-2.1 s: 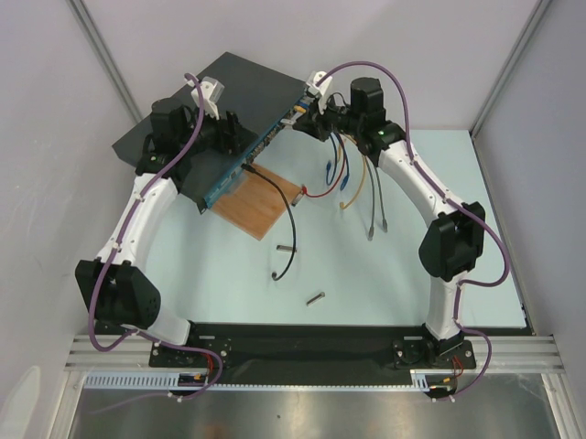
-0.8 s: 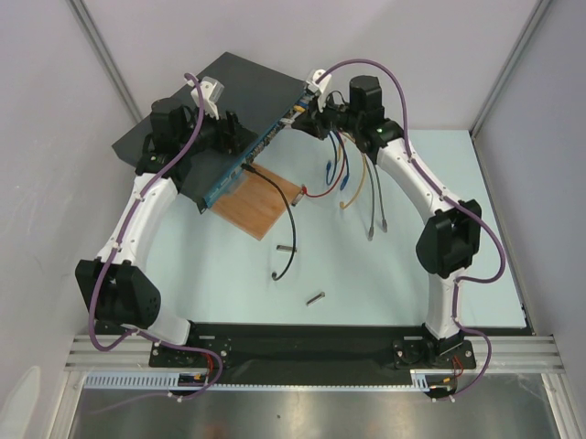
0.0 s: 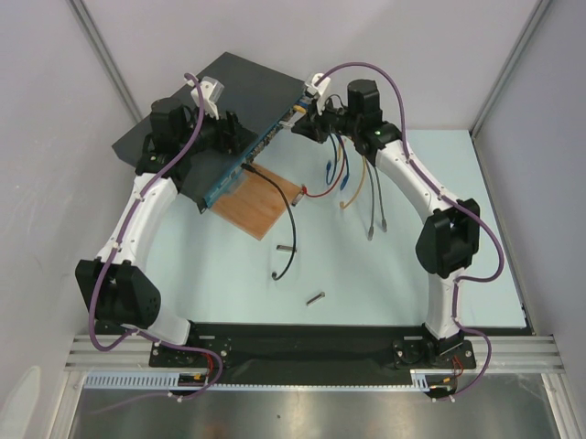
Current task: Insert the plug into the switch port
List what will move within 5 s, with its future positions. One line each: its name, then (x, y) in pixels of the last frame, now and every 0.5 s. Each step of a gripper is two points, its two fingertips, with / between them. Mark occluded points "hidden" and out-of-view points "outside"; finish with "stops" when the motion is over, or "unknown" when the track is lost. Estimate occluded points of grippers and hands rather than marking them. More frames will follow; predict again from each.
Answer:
robot's left gripper: (238, 127)/(256, 135) (237, 127)/(256, 135) (236, 126)/(254, 134) (234, 126)/(253, 134) (234, 126)/(253, 134) (235, 125)/(253, 133) (235, 124)/(253, 132) (235, 124)/(253, 132) (234, 123)/(252, 132) (233, 125)/(256, 140) (242, 156)/(260, 187)
robot's right gripper: (293, 128)/(293, 127) (292, 125)/(293, 125) (289, 125)/(289, 125) (281, 122)/(282, 121) (283, 128)/(288, 120) (288, 128)/(290, 126) (287, 123)/(288, 121) (283, 122)/(284, 120) (280, 119)/(280, 118) (280, 133)/(284, 127) (312, 112)/(326, 97)

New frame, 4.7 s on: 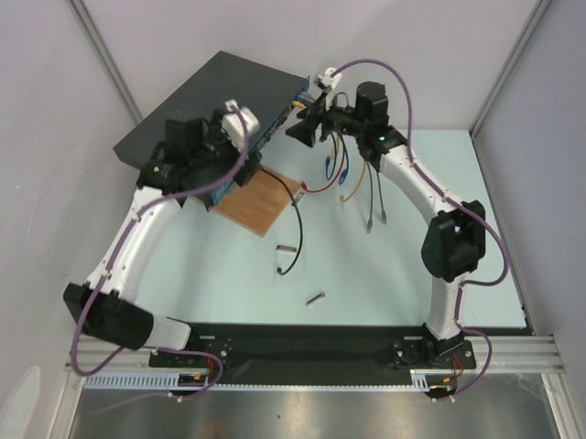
silver transceiver plug: (298, 198) (298, 198) (298, 199) (298, 200) (298, 201) (298, 201) (298, 201) (298, 201) (298, 202) (303, 211) (301, 210)
robot's left gripper: (240, 139)/(262, 165) (228, 149)/(245, 176) (227, 156)/(234, 169) (217, 163)/(223, 175) (203, 162)/(220, 185) (192, 154)/(223, 177) (203, 149)/(234, 170) (202, 146)/(234, 166) stops
robot's right gripper: (287, 131)/(297, 116) (318, 116)/(333, 103) (327, 123)/(342, 113) (327, 138)/(340, 128) (319, 158)/(326, 147) (299, 190)/(301, 187) (299, 195)/(301, 194) (299, 188)/(301, 186) (302, 197)/(305, 195) (310, 234)/(315, 226) (305, 218)/(314, 211)

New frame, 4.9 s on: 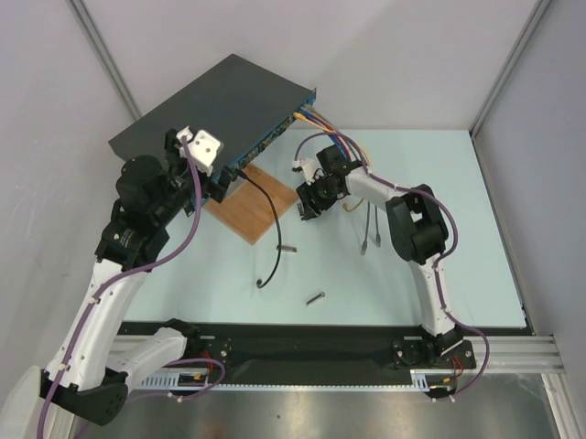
silver transceiver plug: (301, 210) (299, 211) (315, 199) (321, 133) (313, 141) (312, 146) (311, 151) (304, 179) (300, 197) (301, 198) (307, 194)
robot's left gripper: (201, 143)/(234, 166) (201, 144)/(234, 166) (233, 153)/(259, 178) (283, 157)/(307, 181) (301, 137)/(328, 162) (317, 143)/(323, 149) (308, 155)/(308, 155) (291, 179)/(291, 179) (293, 192)/(293, 192) (294, 193)/(294, 193) (298, 187)/(298, 197)
robot's right gripper: (306, 218)/(315, 210) (298, 215)/(301, 213) (317, 201)/(317, 201) (324, 132)/(324, 132) (316, 143)/(316, 143) (315, 142)/(315, 142) (333, 145)/(334, 139) (335, 175)/(341, 157) (308, 206)/(313, 183) (306, 203)/(308, 195) (312, 201)/(312, 200)

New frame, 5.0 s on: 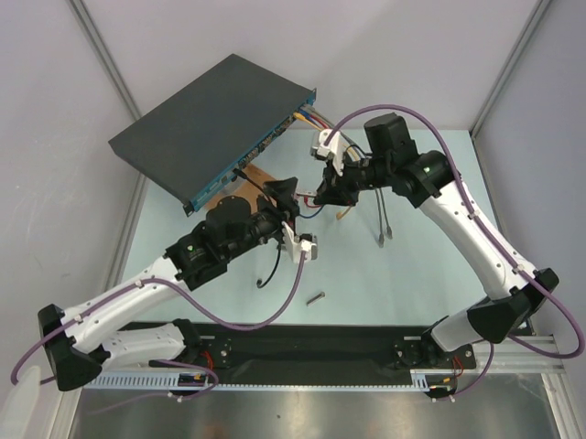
silver transceiver plug: (308, 194) (305, 167) (302, 139) (296, 130) (292, 127) stops
robot's left gripper: (297, 181)/(298, 201) (237, 96)/(267, 118) (242, 130)/(265, 140) (234, 131)/(258, 139) stops
robot's right gripper: (315, 198)/(316, 196) (314, 164)/(315, 163) (308, 147)/(309, 146) (297, 134)/(298, 133) (300, 137)/(301, 135) (294, 136)/(295, 134) (294, 136)/(295, 134) (294, 137)/(295, 135) (294, 138)/(295, 136) (294, 141)/(295, 140) (292, 136)/(293, 135)

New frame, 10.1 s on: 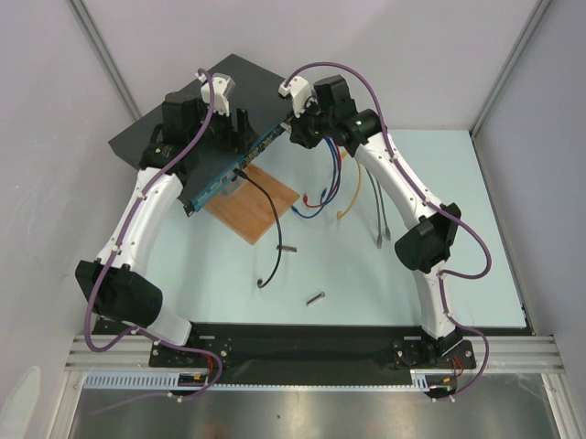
robot's right gripper: (293, 139)/(294, 137) (293, 139)/(295, 137) (296, 142)/(298, 141) (293, 139)/(294, 138) (292, 139)/(294, 137) (292, 138)/(293, 137) (287, 131)/(289, 130) (284, 130)/(286, 129) (293, 136)/(304, 122) (296, 131)/(301, 126) (290, 130)/(295, 125)

